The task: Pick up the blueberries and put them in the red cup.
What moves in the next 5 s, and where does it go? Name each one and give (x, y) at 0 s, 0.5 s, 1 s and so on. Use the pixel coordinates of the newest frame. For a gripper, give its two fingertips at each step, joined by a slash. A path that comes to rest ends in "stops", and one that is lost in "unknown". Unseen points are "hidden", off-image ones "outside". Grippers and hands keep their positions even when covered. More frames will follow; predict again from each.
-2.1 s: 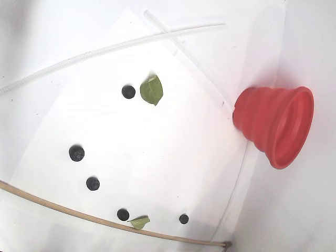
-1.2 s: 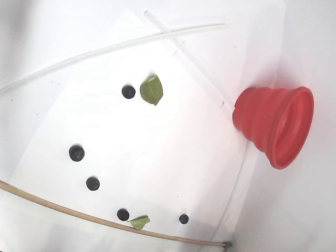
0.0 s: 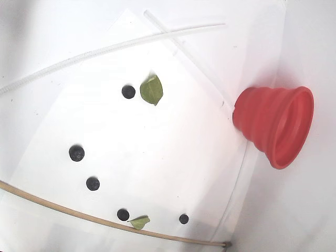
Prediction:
pink-tipped gripper: outside outside outside outside outside outside (188, 216)/(213, 212) (169, 203)/(196, 200) (151, 189)/(180, 187) (135, 175)/(165, 173) (124, 159)/(155, 157)

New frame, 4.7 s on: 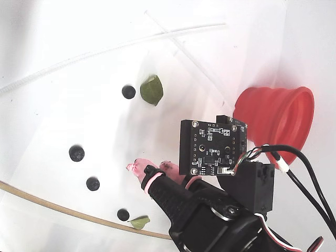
pink-tipped gripper: (131, 166)/(161, 164) (119, 155)/(150, 153) (117, 138)/(147, 138) (114, 121)/(143, 123) (112, 107)/(140, 111) (110, 99)/(138, 104) (108, 91)/(137, 97) (109, 86)/(136, 93) (112, 87)/(136, 93) (119, 90)/(143, 95) (136, 96)/(161, 100)

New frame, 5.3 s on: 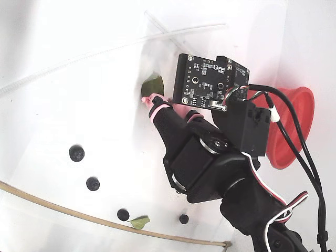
pink-tipped gripper: (146, 99)/(171, 102) (166, 112)/(189, 115) (187, 123)/(208, 126) (211, 129)/(230, 134) (232, 139)/(251, 145) (249, 143)/(266, 150) (267, 142)/(281, 151) (280, 140)/(291, 151) (285, 135)/(294, 147) (283, 129)/(292, 144) (281, 127)/(291, 146)

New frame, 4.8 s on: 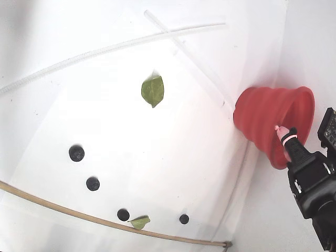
pink-tipped gripper: (278, 128)/(288, 146) (286, 127)/(296, 145) (269, 132)/(283, 148) (244, 141)/(262, 151) (215, 155)/(237, 158) (176, 173)/(202, 170) (136, 192)/(166, 184) (114, 189)/(145, 182) (96, 186)/(128, 181) (84, 182)/(117, 179) (72, 179)/(105, 177)

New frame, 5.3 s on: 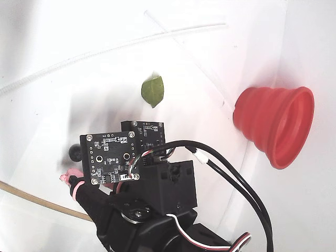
pink-tipped gripper: (65, 177)/(98, 176) (62, 164)/(93, 164) (59, 156)/(90, 158) (57, 151)/(87, 155) (56, 151)/(86, 155) (58, 152)/(86, 155) (61, 153)/(87, 156) (64, 161)/(91, 163) (81, 163)/(107, 165) (111, 156)/(137, 159) (140, 151)/(164, 152)

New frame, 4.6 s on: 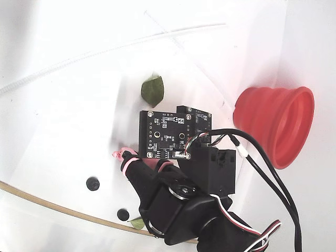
pink-tipped gripper: (117, 154)/(143, 157) (145, 150)/(169, 151) (182, 149)/(203, 152) (214, 150)/(232, 154) (243, 152)/(258, 158) (270, 152)/(281, 160) (284, 146)/(294, 156) (290, 139)/(297, 149) (290, 132)/(298, 144) (288, 133)/(298, 147) (290, 140)/(300, 156)

